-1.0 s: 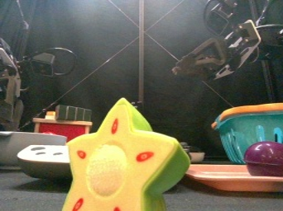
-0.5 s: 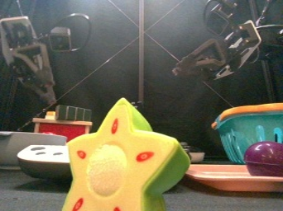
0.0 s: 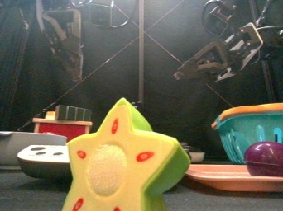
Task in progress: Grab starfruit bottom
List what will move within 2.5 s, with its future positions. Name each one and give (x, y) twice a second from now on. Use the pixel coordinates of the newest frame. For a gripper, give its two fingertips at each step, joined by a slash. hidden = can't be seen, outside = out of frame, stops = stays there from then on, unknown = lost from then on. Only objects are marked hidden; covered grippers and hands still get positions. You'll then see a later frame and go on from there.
robot's left gripper: (85, 74)/(80, 46) (94, 58)/(62, 22) (140, 54)/(108, 12) (150, 77)/(105, 27) (157, 111)/(117, 78) (163, 130)/(127, 107)
robot's right gripper: (185, 63)/(178, 74) (198, 77)/(188, 87) (200, 80)/(190, 89) stops

